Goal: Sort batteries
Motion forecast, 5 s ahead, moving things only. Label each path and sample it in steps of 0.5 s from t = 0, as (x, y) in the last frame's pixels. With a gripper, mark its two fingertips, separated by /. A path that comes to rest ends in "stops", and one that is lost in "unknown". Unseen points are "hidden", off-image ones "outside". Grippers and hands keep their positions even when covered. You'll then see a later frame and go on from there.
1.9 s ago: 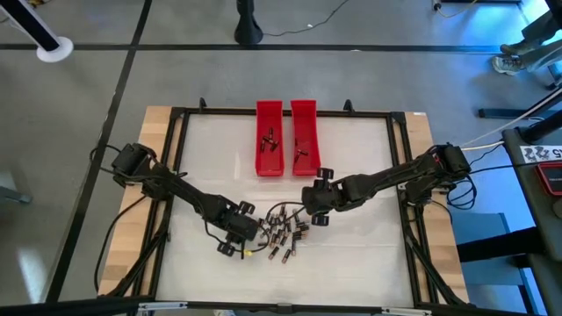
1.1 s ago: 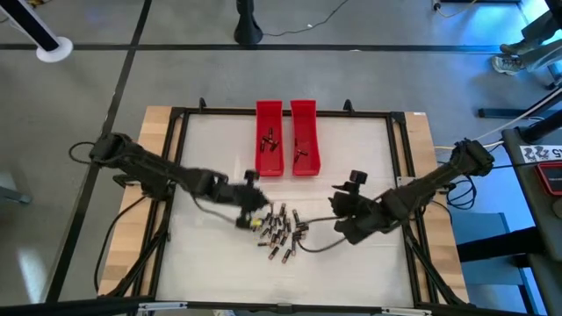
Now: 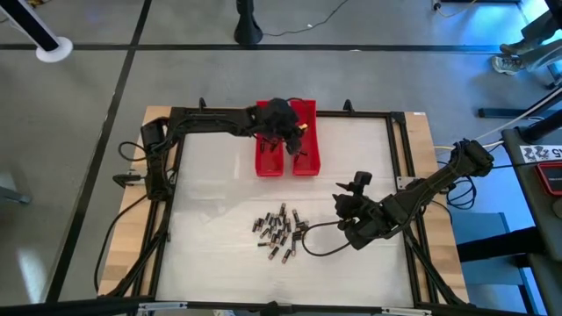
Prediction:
robot's left gripper: (301, 135)/(301, 135) (300, 135)/(304, 140) (260, 166)/(263, 173) (224, 206)/(227, 215) (182, 229)/(187, 238) (169, 239)/(172, 248) (165, 241)/(165, 242) (165, 239)/(165, 239) (174, 241)/(174, 241) (182, 237)/(182, 238) (185, 219)/(184, 226)

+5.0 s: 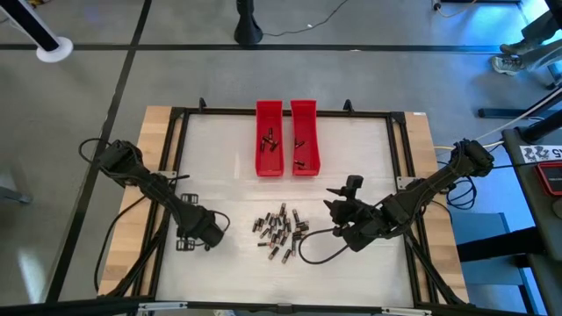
robot's left gripper: (185, 219)/(184, 226) (183, 215)/(182, 225) (180, 218)/(179, 224) (187, 223)/(187, 224) (227, 213)/(227, 213) (282, 159)/(282, 160) (302, 139)/(302, 140) (302, 137)/(305, 142) (270, 165)/(272, 171) (259, 195)/(261, 201) (256, 195)/(258, 201)
robot's right gripper: (325, 201)/(327, 190) (325, 202)/(327, 191) (325, 202)/(328, 191) (325, 202)/(328, 191) (325, 202)/(328, 191) (325, 202)/(328, 191) (326, 201)/(329, 191) (327, 201)/(329, 190) (320, 208)/(323, 197) (297, 209)/(298, 198) (290, 214)/(286, 205)

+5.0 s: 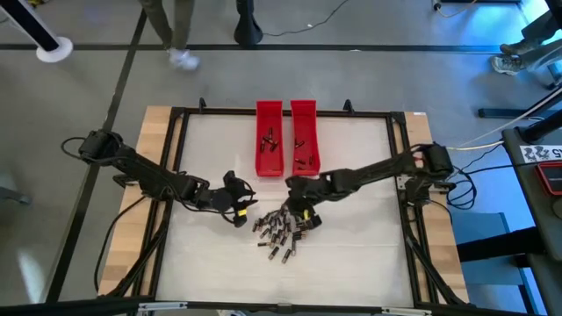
black and copper battery: (283, 209) (283, 209) (283, 209) hidden hidden (266, 157) (264, 143) (263, 147) (262, 156) stops
robot's left gripper: (256, 195)/(258, 201) (256, 190)/(258, 196) (256, 189)/(258, 195) (256, 191)/(258, 197) (253, 193)/(255, 199) (253, 193)/(256, 199) (255, 193)/(257, 199) (254, 194)/(256, 200) (254, 194)/(256, 200) (255, 213)/(255, 219) (254, 227)/(253, 233)
robot's right gripper: (290, 214)/(286, 205) (287, 211)/(281, 203) (286, 211)/(280, 204) (283, 208)/(282, 206) (281, 192)/(281, 190) (275, 150)/(275, 148) (272, 143)/(272, 138) (282, 155)/(282, 147) (300, 208)/(297, 199) (300, 220)/(297, 211) (293, 224)/(291, 214)

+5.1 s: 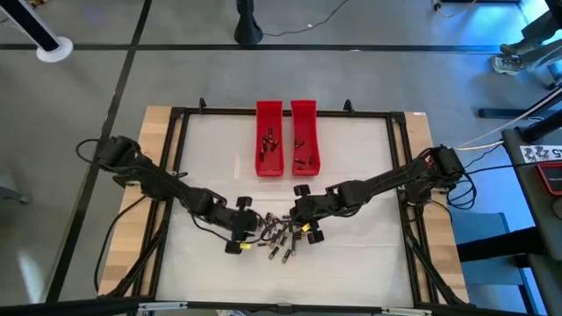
robot's left gripper: (256, 228)/(255, 235) (258, 221)/(255, 234) (259, 219)/(255, 233) (257, 220)/(253, 234) (253, 215)/(248, 230) (233, 209)/(243, 219) (225, 214)/(237, 221) (227, 216)/(230, 218) (229, 216)/(230, 216) (244, 194)/(244, 195) (269, 157)/(269, 158)
robot's right gripper: (293, 224)/(290, 214) (292, 224)/(289, 215) (293, 224)/(291, 215) (294, 224)/(291, 215) (294, 224)/(291, 215) (294, 224)/(291, 215) (296, 227)/(293, 217) (296, 227)/(293, 217) (297, 227)/(294, 217) (305, 222)/(303, 212) (320, 205)/(320, 195)

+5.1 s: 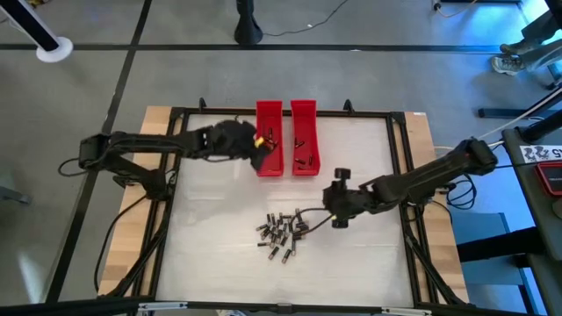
robot's left gripper: (272, 150)/(272, 151) (277, 138)/(278, 138) (275, 131)/(275, 132) (289, 125)/(290, 126) (303, 122)/(304, 123) (304, 121)/(306, 123) (303, 129)/(305, 135) (273, 187)/(276, 194) (266, 213)/(269, 220) (260, 219)/(262, 227) (260, 223)/(262, 231)
robot's right gripper: (323, 200)/(324, 190) (332, 194)/(333, 184) (335, 191)/(337, 181) (335, 169)/(338, 159) (335, 151)/(338, 142) (335, 147)/(338, 138) (335, 163)/(337, 154) (332, 190)/(330, 180) (335, 209)/(332, 199) stops

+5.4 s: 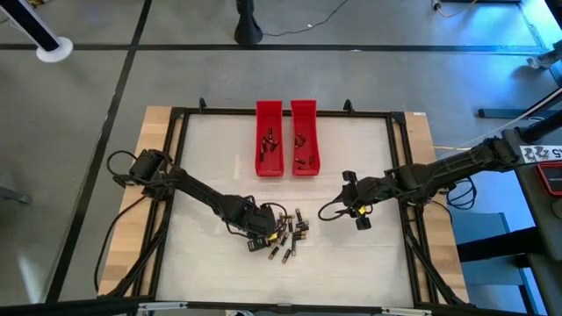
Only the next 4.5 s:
robot's left gripper: (259, 224)/(260, 229) (257, 223)/(257, 223) (278, 193)/(278, 194) (305, 143)/(305, 144) (305, 134)/(306, 135) (304, 133)/(308, 137) (293, 155)/(295, 162) (266, 206)/(265, 214) (269, 218)/(263, 224) (270, 217)/(265, 223)
robot's right gripper: (335, 212)/(333, 202) (335, 212)/(333, 202) (336, 212)/(333, 202) (336, 212)/(333, 202) (336, 209)/(334, 199) (333, 208)/(332, 198) (325, 209)/(324, 199) (316, 219)/(314, 209) stops

